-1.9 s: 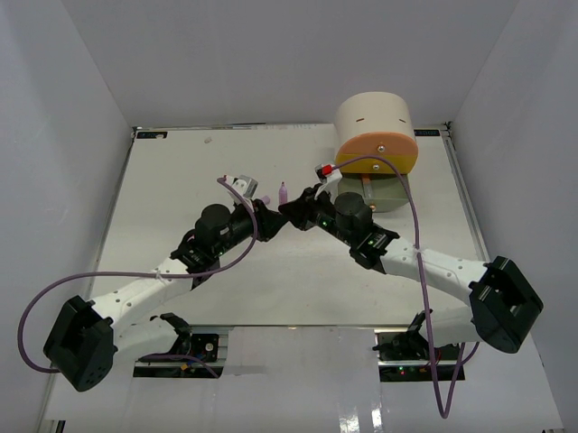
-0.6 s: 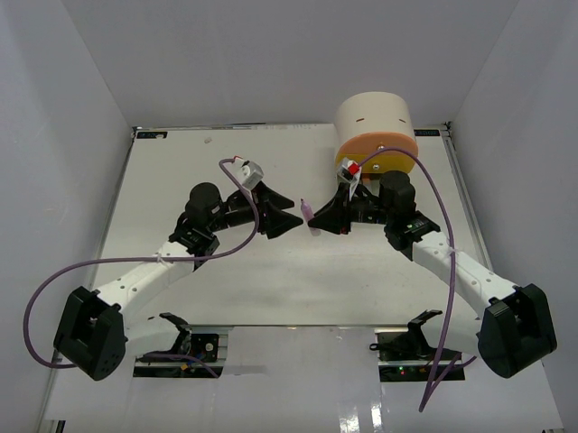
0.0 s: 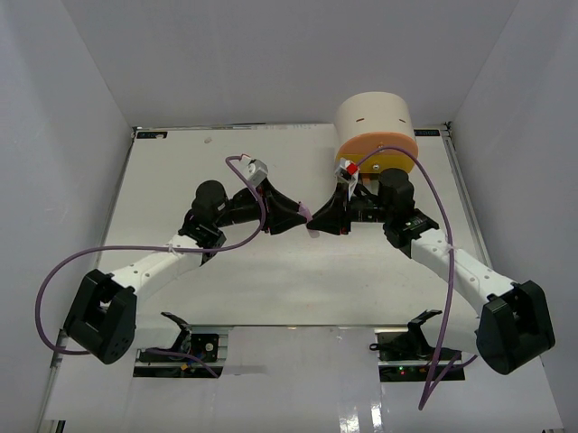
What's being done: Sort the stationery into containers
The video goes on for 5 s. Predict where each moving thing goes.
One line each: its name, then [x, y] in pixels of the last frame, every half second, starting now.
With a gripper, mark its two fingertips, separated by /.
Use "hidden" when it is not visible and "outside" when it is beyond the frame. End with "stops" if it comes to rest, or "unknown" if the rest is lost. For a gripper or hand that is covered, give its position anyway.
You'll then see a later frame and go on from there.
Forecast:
pink highlighter: [309, 220] [309, 221] [311, 221] [312, 220] [319, 220] [327, 220] [335, 219] [337, 221] [338, 222] [337, 223] [327, 225]
robot's left gripper: [303, 208]/[307, 219] [306, 212]/[307, 214] [308, 211]/[309, 214] [308, 210]/[309, 213] [308, 208]/[309, 212] [276, 191]/[294, 203] [259, 182]/[282, 193] [259, 193]/[276, 204] [262, 196]/[273, 205] [266, 201]/[272, 204] [269, 196]/[276, 196]
robot's right gripper: [306, 223]/[307, 221] [306, 225]/[306, 222] [305, 227]/[306, 217] [302, 226]/[302, 215] [301, 224]/[301, 221] [311, 216]/[312, 213] [325, 222]/[327, 220] [329, 224]/[331, 222] [329, 225]/[331, 223] [329, 226]/[331, 224] [316, 234]/[318, 231]

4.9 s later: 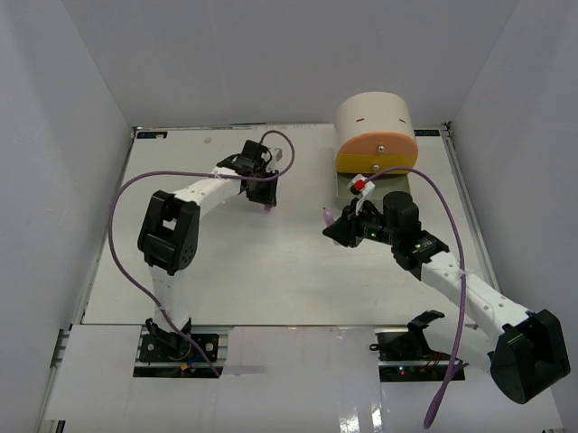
pink highlighter: [331, 226] [303, 221] [284, 213] [276, 205] [272, 198] [270, 193] [271, 192] [279, 192] [281, 188] [281, 182] [284, 177]
pink highlighter cap: [267, 207] [265, 191] [263, 180] [263, 177] [263, 176] [264, 176] [266, 177] [274, 174] [276, 170] [277, 165] [281, 160]
robot's left gripper: [269, 202]/[275, 204] [266, 176]/[272, 175] [259, 168]/[265, 167] [259, 167]/[265, 167] [260, 167]/[266, 167] [262, 166]/[268, 166] [265, 167]/[271, 167] [273, 168]/[279, 168] [275, 166]/[281, 167] [274, 166]/[281, 166] [274, 168]/[288, 171]
robot's right gripper: [322, 230]/[325, 228] [292, 228]/[295, 225] [274, 215]/[277, 213] [266, 208]/[269, 206] [262, 199]/[265, 197] [261, 194]/[264, 192] [262, 193]/[265, 191] [269, 192]/[272, 190] [272, 190]/[275, 188] [271, 190]/[274, 188] [275, 178]/[278, 175]

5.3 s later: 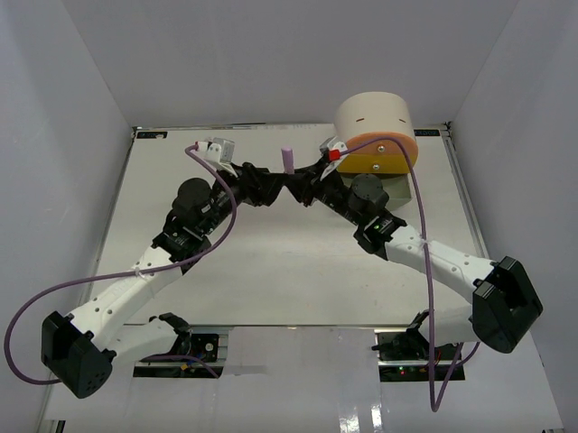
pink highlighter: [289, 173] [301, 176] [304, 186] [305, 190] [305, 190] [305, 190] [306, 189] [308, 186] [311, 185] [314, 184] [315, 182]
pink highlighter cap: [287, 156] [298, 160] [300, 170] [301, 174] [300, 175] [301, 175] [303, 174] [305, 171] [307, 170] stops
robot's left gripper: [269, 169]/[287, 174] [269, 153]/[286, 166] [290, 152]/[300, 172] [301, 160]/[306, 175] [307, 166]/[309, 176] [310, 169]/[312, 175] [311, 171]/[313, 177] [314, 167]/[315, 174] [317, 167]/[319, 173] stops
robot's right gripper: [280, 174]/[283, 172] [297, 178]/[299, 175] [296, 195]/[297, 191] [295, 198]/[296, 195] [294, 199]/[295, 196] [294, 199]/[294, 196] [297, 199]/[297, 196] [299, 195]/[298, 192] [303, 193]/[302, 190] [305, 193]/[305, 190] [307, 192]/[307, 188]

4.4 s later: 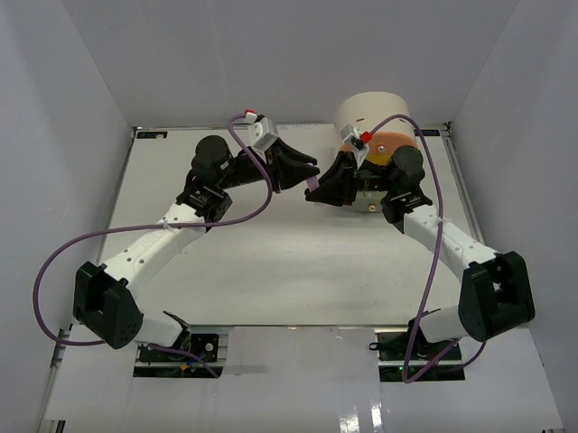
pink highlighter: [313, 184] [315, 182] [317, 181] [320, 187] [321, 194] [324, 205] [366, 189] [387, 195] hidden [365, 187] [365, 186]
pink highlighter cap: [309, 170] [310, 168] [312, 167] [316, 172] [317, 180] [321, 191] [371, 172] [397, 182] hidden [355, 179] [355, 179]
robot's left gripper: [319, 167]/[321, 174] [321, 169]/[322, 175] [322, 161]/[324, 168] [328, 171]/[329, 177] [327, 176]/[330, 185] [323, 178]/[332, 199] [244, 166]/[273, 173] [227, 173]/[258, 179] stops
robot's right gripper: [305, 193]/[305, 190] [307, 192]/[307, 189] [308, 188]/[307, 185] [311, 198]/[311, 195] [312, 205]/[311, 202] [315, 216]/[315, 213] [358, 192]/[361, 192] [377, 191]/[380, 194] [368, 171]/[378, 186] [364, 170]/[380, 180] [367, 222]/[381, 225]

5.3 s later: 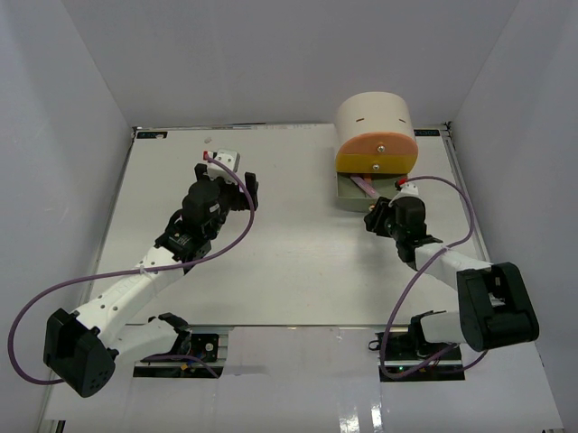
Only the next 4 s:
grey-green drawer: [373, 191] [372, 189] [371, 185] [371, 181] stops
robot's left gripper: [225, 175]/[256, 182] [224, 174]/[255, 181] [224, 174]/[255, 180] [224, 174]/[255, 180] [223, 175]/[254, 182] [223, 174]/[254, 181] [224, 176]/[255, 183] [207, 168]/[241, 173] [171, 202]/[205, 205]
robot's right gripper: [366, 217]/[376, 219] [366, 203]/[373, 205] [367, 195]/[374, 196] [364, 184]/[375, 185] [360, 178]/[375, 179] [358, 176]/[376, 177] [382, 169]/[409, 169] [432, 176]/[470, 177] [425, 205]/[463, 204]

